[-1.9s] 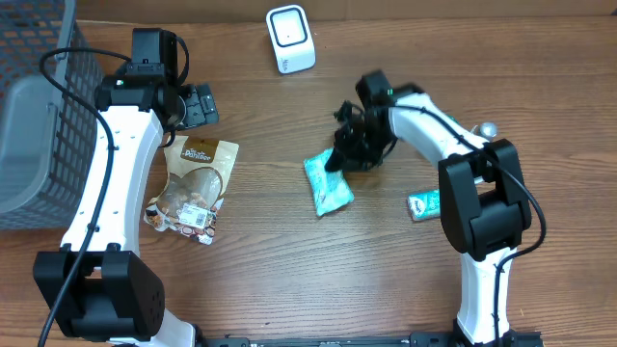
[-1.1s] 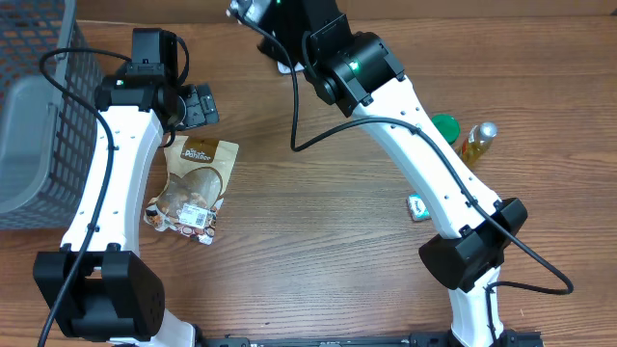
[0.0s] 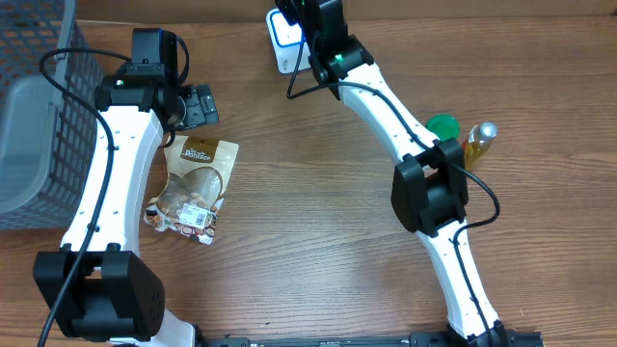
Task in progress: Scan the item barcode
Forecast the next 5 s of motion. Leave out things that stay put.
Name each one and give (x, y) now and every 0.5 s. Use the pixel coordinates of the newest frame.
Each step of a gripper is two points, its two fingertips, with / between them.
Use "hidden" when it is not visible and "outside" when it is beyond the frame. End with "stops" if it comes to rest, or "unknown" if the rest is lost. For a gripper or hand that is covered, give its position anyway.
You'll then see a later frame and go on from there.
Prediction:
teal snack packet: hidden hidden hidden hidden (377, 120) (376, 138) (374, 167) stops
robot's right gripper: outside outside (286, 5)/(286, 5) (286, 9)/(286, 9) (373, 73)/(373, 73) (375, 141)/(377, 140) (370, 151)/(385, 149) (335, 131)/(375, 127) (271, 153)/(308, 145) (229, 177)/(269, 167) (231, 173)/(256, 168)

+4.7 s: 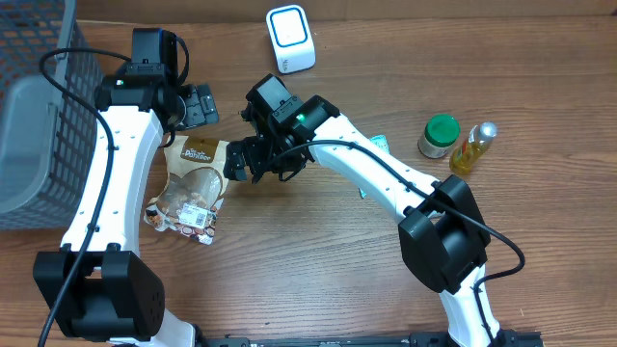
teal snack packet: (374, 167) (374, 167) (374, 167) (374, 167) (374, 167) (374, 167) (374, 167) (374, 167) (374, 167) (391, 173) (407, 180)
robot's left gripper: (157, 124)/(205, 111) (157, 124)/(205, 111) (157, 124)/(205, 111) (157, 124)/(205, 111) (154, 125)/(203, 111) (154, 125)/(203, 111) (154, 125)/(203, 111) (154, 125)/(203, 111) (155, 125)/(203, 111) (158, 131)/(193, 123) (163, 161)/(195, 157)
robot's right gripper: (230, 176)/(270, 167) (242, 167)/(245, 166) (231, 167)/(231, 167) (223, 178)/(223, 178) (219, 172)/(219, 172) (219, 195)/(219, 195) (280, 188)/(280, 188) (319, 155)/(330, 158) (309, 143)/(348, 155) (338, 148)/(359, 155) (396, 152)/(422, 162)

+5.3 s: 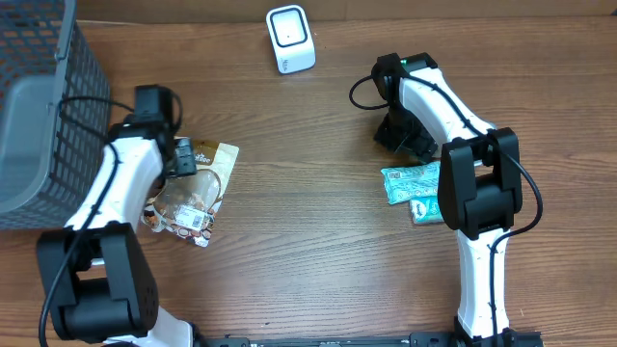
beige and brown pouch with clear window: (191, 191) (191, 191) (221, 195) (260, 200) (275, 201) (275, 201) (275, 201) (279, 200) stops
robot's left gripper: (151, 172)/(182, 167) (157, 188)/(185, 180) (182, 197)/(204, 190) (243, 183)/(263, 180) (235, 144)/(260, 140) (201, 160)/(228, 157) (203, 191)/(222, 189) (208, 206)/(230, 204) (195, 165)/(234, 157) (221, 185)/(252, 178) (234, 209)/(247, 205)
robot's right gripper: (391, 149)/(423, 162) (373, 144)/(406, 157) (366, 144)/(401, 158) (364, 142)/(400, 157) (363, 142)/(401, 157) (362, 141)/(401, 156) (362, 141)/(400, 156) (362, 141)/(400, 156) (350, 141)/(390, 151) (342, 142)/(382, 151) (308, 150)/(341, 152)

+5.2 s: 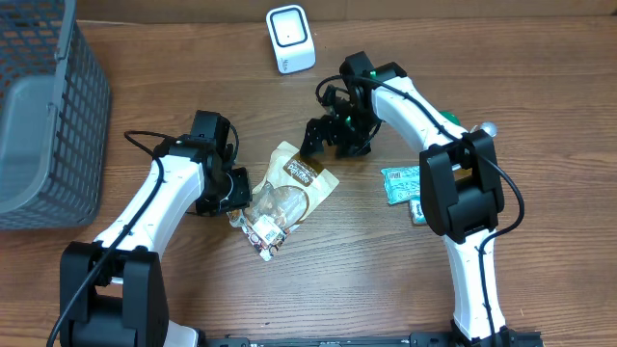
beige and brown pouch with clear window: (283, 200) (283, 200) (283, 200) (283, 200) (283, 200) (286, 203) (286, 206) (283, 207) (283, 209) (281, 212) (279, 214)
robot's left gripper: (235, 206)/(246, 203) (248, 222)/(250, 222) (250, 226)/(251, 225) (249, 226)/(251, 226) (249, 235)/(250, 234) (239, 226)/(240, 225) (236, 217)/(238, 217) (230, 216)/(232, 215) stops
robot's right gripper: (303, 156)/(334, 157) (300, 157)/(329, 157) (300, 157)/(329, 157) (300, 157)/(329, 157) (300, 157)/(329, 157) (299, 157)/(329, 157) (293, 165)/(323, 164) (283, 174)/(313, 170) (288, 182)/(319, 180) (289, 186)/(323, 186) (284, 186)/(314, 192)

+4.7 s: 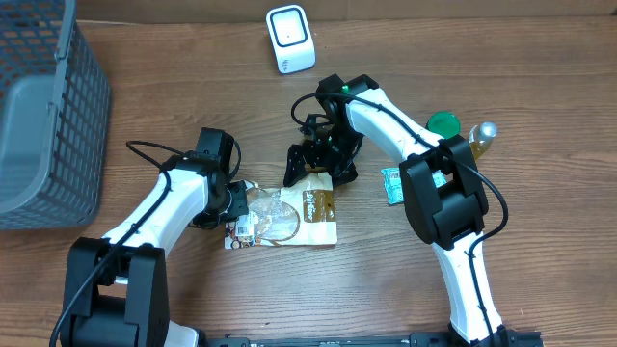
beige and brown pouch with clear window: (281, 213) (279, 214) (279, 212) (281, 210) (281, 208) (281, 207) (283, 206) (282, 205) (282, 205) (284, 205) (290, 202)
robot's left gripper: (229, 215)/(232, 215) (229, 215)/(232, 214) (229, 213)/(232, 212) (229, 210)/(233, 209) (229, 210)/(233, 209) (229, 210)/(235, 208) (228, 214)/(242, 210) (200, 160)/(233, 151) (145, 159)/(189, 143) (138, 160)/(184, 142) (138, 160)/(184, 142)
robot's right gripper: (289, 186)/(324, 188) (285, 189)/(308, 194) (282, 185)/(301, 190) (285, 184)/(296, 187) (285, 184)/(295, 186) (288, 184)/(292, 185) stops

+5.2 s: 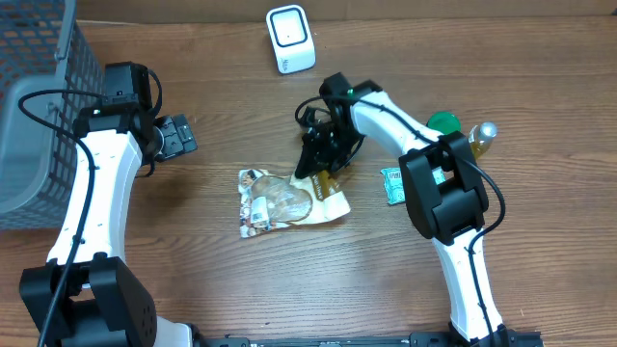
beige and brown pouch with clear window: (292, 200) (307, 102) (318, 24) hidden hidden hidden hidden hidden (318, 85) (313, 162) (327, 162)
robot's right gripper: (300, 175)/(300, 175) (307, 82)/(307, 82) outside outside (291, 3)/(291, 3) (296, 23)/(296, 23) (280, 28)/(280, 28) (278, 28)/(278, 28) (308, 79)/(308, 79) (308, 139)/(314, 135) (307, 151)/(345, 128)

